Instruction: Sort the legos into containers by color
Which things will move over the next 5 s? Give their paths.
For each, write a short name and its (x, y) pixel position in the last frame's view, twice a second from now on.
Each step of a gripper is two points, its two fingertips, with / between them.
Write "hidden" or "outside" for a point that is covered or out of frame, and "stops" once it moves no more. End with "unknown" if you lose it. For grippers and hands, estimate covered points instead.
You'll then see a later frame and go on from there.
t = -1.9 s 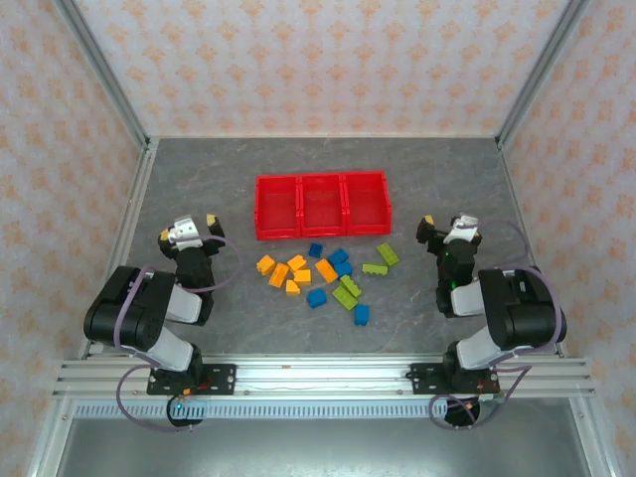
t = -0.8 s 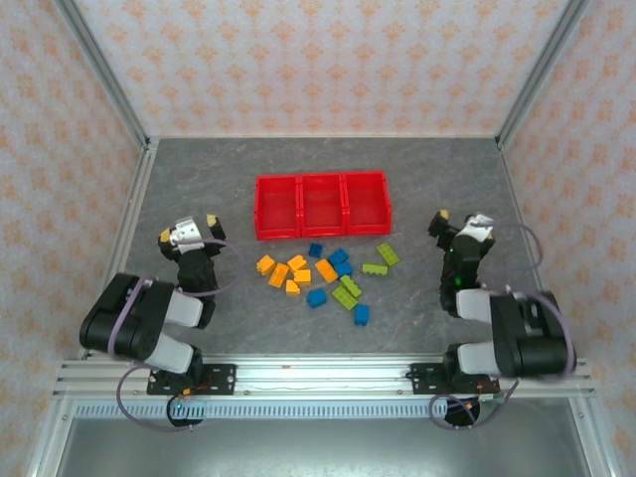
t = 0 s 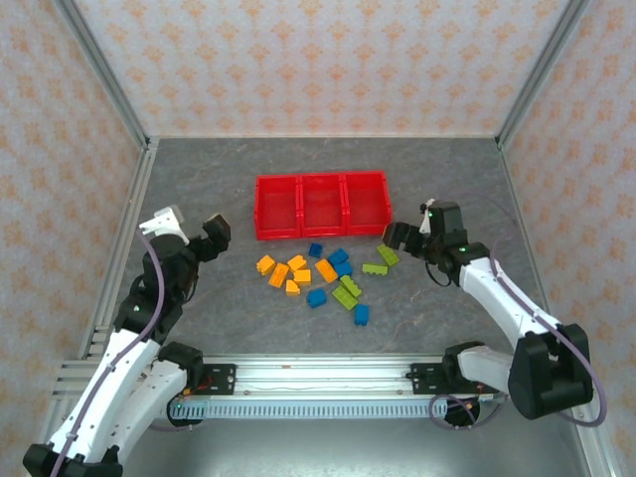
green lego brick: (388, 254) (388, 254) (388, 254) (390, 255) (395, 257) (383, 215) (372, 191) (365, 196) (364, 201) (363, 205) (363, 207)
robot's left gripper: (183, 231)/(217, 217) (192, 243)/(225, 231) (192, 244)/(225, 232) (194, 245)/(227, 233) (192, 244)/(225, 233) (192, 244)/(224, 233) (183, 242)/(216, 232) (180, 242)/(214, 233) (187, 240)/(220, 233) stops
robot's right gripper: (390, 234)/(418, 243) (378, 256)/(405, 261) (375, 250)/(400, 252) (382, 253)/(401, 253) (392, 253)/(401, 254) (396, 209)/(405, 211) (364, 183)/(372, 184) (356, 190)/(372, 190) (348, 199)/(372, 197) (345, 262)/(370, 235) (376, 273)/(394, 242)

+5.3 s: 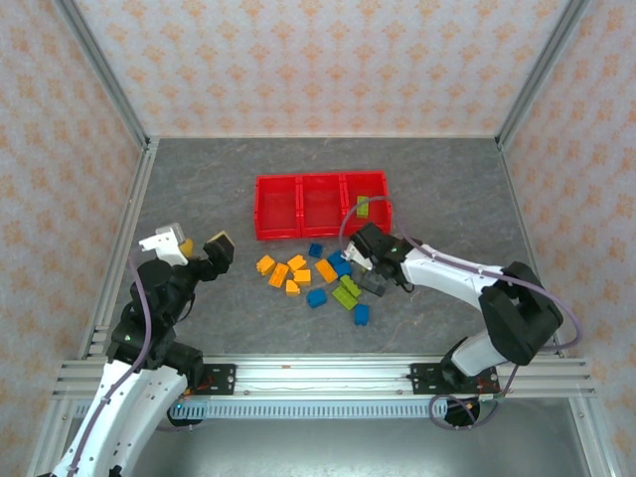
robot's right gripper: (375, 280)/(390, 249) (377, 279)/(387, 258) (373, 261)/(376, 256) (371, 190)/(378, 186) (360, 197)/(372, 193) (358, 194)/(379, 190) (366, 207)/(398, 207) (350, 281)/(375, 276) (349, 291)/(368, 286) (355, 288)/(364, 286) (351, 254)/(356, 252)

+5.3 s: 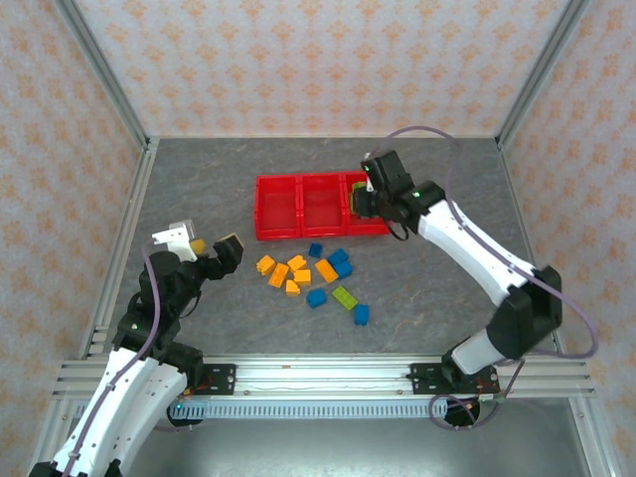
green lego brick: (361, 192) hidden hidden hidden (374, 194) (374, 194) (374, 194) (374, 194) hidden hidden hidden
blue lego brick: (362, 315) (362, 315) (362, 315) (362, 315) (362, 315) hidden hidden hidden hidden (320, 210) hidden
robot's right gripper: (359, 202)/(365, 201) (363, 186)/(368, 185) (363, 194)/(374, 193) (360, 212)/(390, 211) (346, 285)/(375, 286) (349, 317)/(375, 318) (358, 320)/(374, 319) (352, 301)/(363, 300) (333, 194)/(343, 193) (313, 205)/(334, 198) (327, 210)/(355, 206)

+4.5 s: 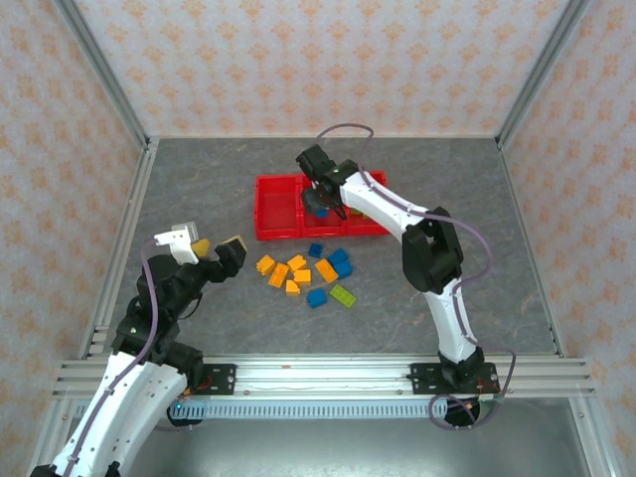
blue lego brick: (343, 269) (343, 269) (343, 269) (343, 269) (344, 267) (345, 266) (347, 265) (349, 263) (350, 262) hidden (323, 219)
robot's right gripper: (313, 205)/(333, 198) (327, 209)/(355, 205) (342, 262)/(368, 258) (337, 267)/(358, 264) (339, 263)/(356, 260) (338, 261)/(360, 257) (338, 260)/(360, 258) (341, 261)/(358, 260) (340, 237)/(353, 237) (311, 199)/(323, 198) (309, 209)/(336, 207)

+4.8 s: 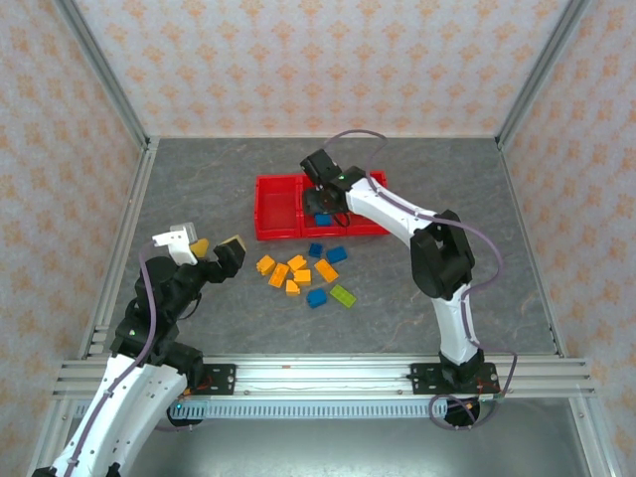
green lego brick: (342, 295) (342, 295) (342, 295) hidden hidden (355, 239) (360, 191) stops
robot's right gripper: (311, 206)/(332, 204) (318, 220)/(345, 218) (335, 289)/(356, 274) (338, 304)/(353, 285) (344, 298)/(345, 297) (359, 240)/(363, 237) (354, 198)/(359, 196) (349, 187)/(382, 182) (367, 184)/(404, 183) (356, 214)/(390, 214) (329, 271)/(360, 271)

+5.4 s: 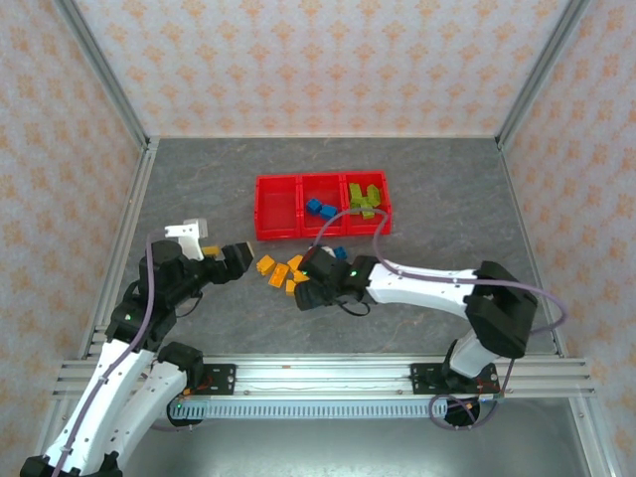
robot's right gripper: (304, 296)/(333, 288) (306, 302)/(331, 292) (313, 299)/(323, 293) (308, 238)/(321, 233) (317, 184)/(329, 182) (311, 182)/(332, 179) (315, 194)/(349, 191) (333, 232)/(366, 243) (322, 232)/(349, 249) (330, 242)/(355, 255) (337, 250)/(360, 256)

